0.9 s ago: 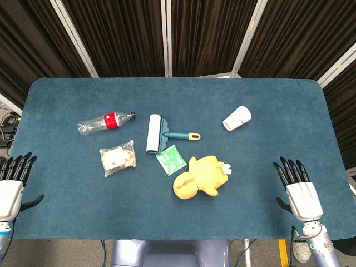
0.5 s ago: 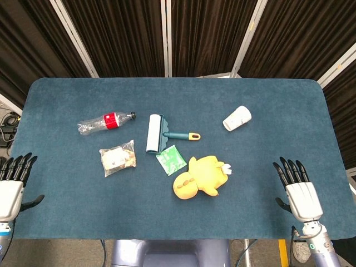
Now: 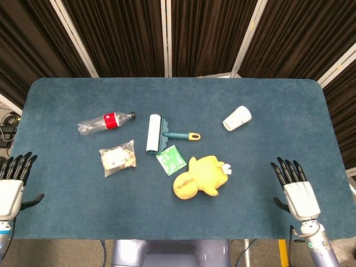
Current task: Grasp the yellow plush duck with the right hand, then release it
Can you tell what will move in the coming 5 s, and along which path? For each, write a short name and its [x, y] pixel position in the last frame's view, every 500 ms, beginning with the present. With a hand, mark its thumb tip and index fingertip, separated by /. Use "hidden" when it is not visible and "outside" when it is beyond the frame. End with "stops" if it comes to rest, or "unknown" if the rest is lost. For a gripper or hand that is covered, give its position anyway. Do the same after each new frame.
left hand: [44, 195]/[37, 156] [43, 193]/[36, 154] [42, 191]/[34, 152] stops
right hand: [274, 198]/[271, 162] [261, 183]/[250, 160] [237, 182]/[220, 162] [220, 188]/[202, 169] [212, 187]/[194, 170] [208, 189]/[189, 172] [212, 183]/[194, 164] [213, 185]/[195, 167] [209, 193]/[190, 175] [208, 193]/[189, 175] [212, 184]/[195, 165]

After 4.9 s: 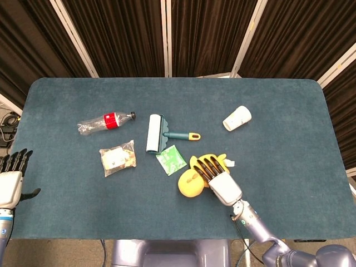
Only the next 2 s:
right hand: [211, 185]/[194, 166] [216, 180]/[200, 162] [213, 194]/[195, 176] [231, 194]/[217, 169] [245, 193]/[235, 164]

